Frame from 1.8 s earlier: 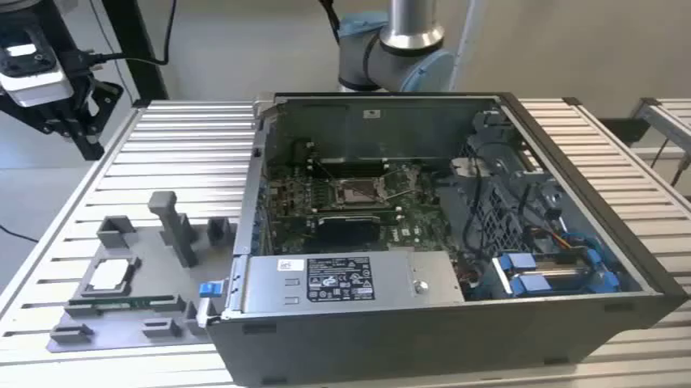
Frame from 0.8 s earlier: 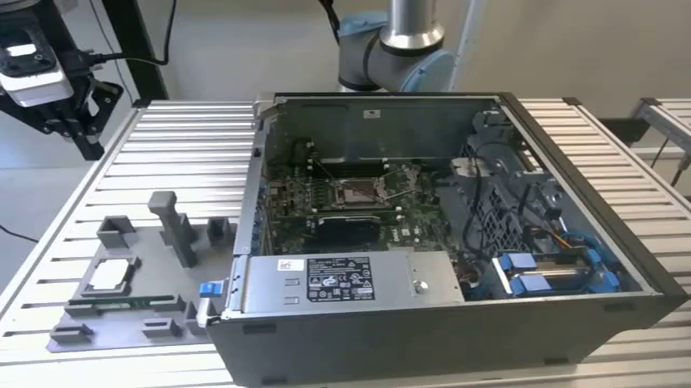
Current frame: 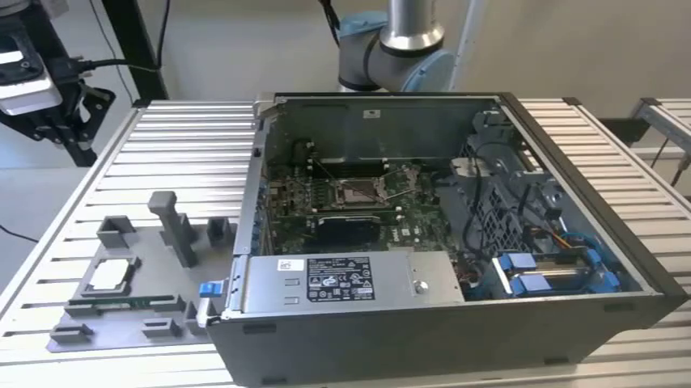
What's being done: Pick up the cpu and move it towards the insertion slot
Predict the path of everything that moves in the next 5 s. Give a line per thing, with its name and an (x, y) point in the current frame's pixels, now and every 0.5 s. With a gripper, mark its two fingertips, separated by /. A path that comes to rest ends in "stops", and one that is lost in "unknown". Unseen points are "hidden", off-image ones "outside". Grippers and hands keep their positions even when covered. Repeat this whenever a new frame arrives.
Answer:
gripper: (88, 153)/(88, 153) (80, 164)/(80, 164) (70, 170)/(70, 170) (69, 171)/(69, 171) (104, 163)/(23, 163) (104, 163)/(23, 163) (104, 163)/(23, 163) (105, 164)/(23, 164) (106, 169)/(25, 169) (108, 174)/(29, 175) (111, 179)/(33, 180)

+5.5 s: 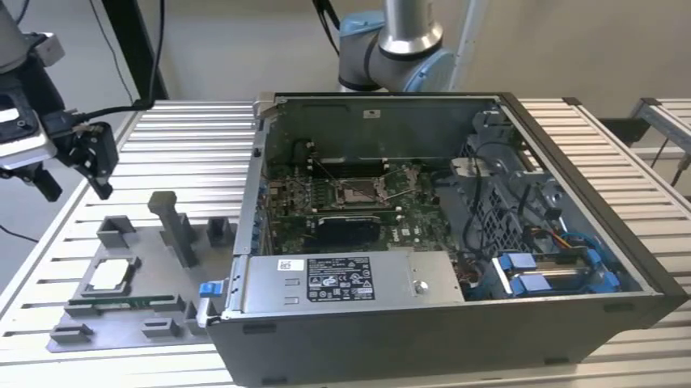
gripper: (113, 184)/(36, 185) (114, 191)/(38, 192) (115, 200)/(39, 201) (115, 210)/(39, 212) (115, 217)/(40, 219) (117, 222)/(44, 223) (120, 226)/(47, 228) (122, 230)/(50, 232) (124, 235)/(53, 237) (125, 239)/(56, 241) (127, 244)/(58, 246)

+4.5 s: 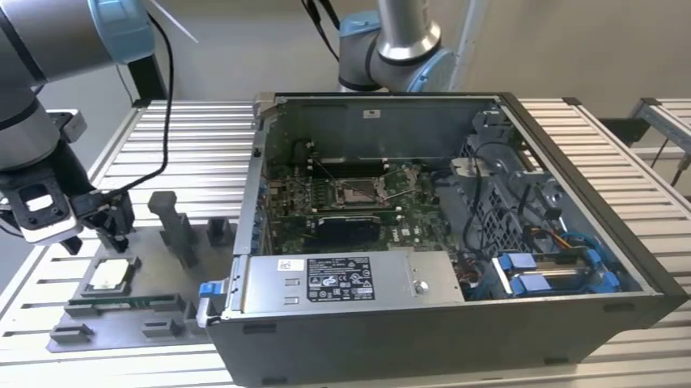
gripper: (125, 239)/(56, 241) (127, 244)/(58, 246) (128, 249)/(60, 251) (129, 254)/(62, 256) (130, 257)/(63, 260) (131, 260)/(65, 263) (132, 262)/(66, 265) (132, 263)/(67, 266) (132, 264)/(67, 267) (132, 264)/(67, 267) (111, 269)/(95, 269)

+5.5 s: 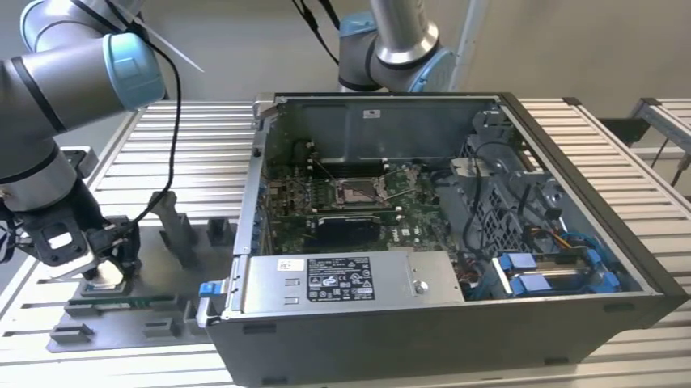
square silver CPU: (109, 274) (108, 272) (106, 269) (102, 263) (96, 257) (89, 250) (82, 241) (75, 233) (67, 225) (58, 214) (49, 203)
gripper: (104, 270)/(104, 270) (104, 270)/(104, 270) (101, 267)/(101, 267) (97, 261)/(97, 261) (93, 255)/(93, 255) (88, 247)/(88, 247) (82, 239)/(82, 239) (76, 230)/(76, 230) (70, 222)/(70, 222) (64, 212)/(64, 212) (56, 200)/(56, 200)

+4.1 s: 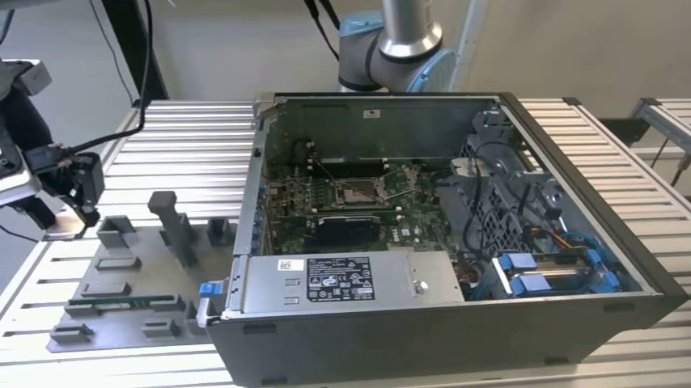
square silver CPU: (66, 223) (56, 212) (47, 200) (37, 189) (29, 178) (21, 167) (14, 158) (14, 158) (23, 158) (36, 157) (52, 157)
gripper: (69, 220)/(69, 220) (62, 210)/(62, 210) (54, 198)/(54, 198) (46, 185)/(46, 185) (36, 171)/(36, 171) (26, 157)/(26, 157) (24, 153)/(24, 153) (24, 153)/(24, 153) (31, 153)/(31, 153) (46, 153)/(46, 153) (62, 153)/(62, 153)

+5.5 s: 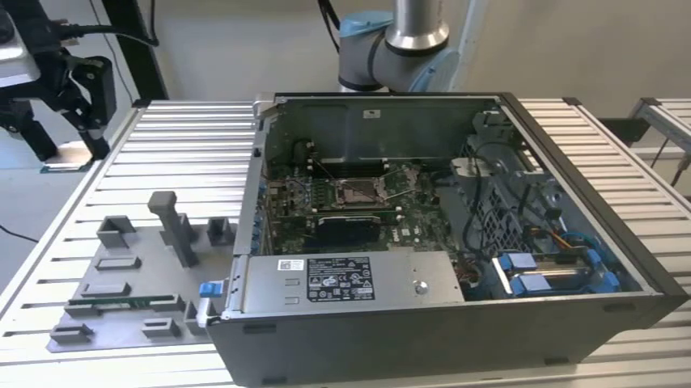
square silver CPU: (70, 156) (86, 156) (97, 155) (99, 155) (107, 155) (127, 153) (148, 153) (169, 152) (186, 151) (204, 151) (221, 150)
gripper: (81, 153)/(81, 153) (98, 153)/(98, 153) (110, 153)/(110, 153) (112, 153)/(112, 153) (117, 153)/(117, 153) (132, 153)/(132, 153) (155, 153)/(155, 153) (177, 154)/(177, 154) (197, 154)/(197, 154) (216, 154)/(216, 154) (231, 154)/(231, 154)

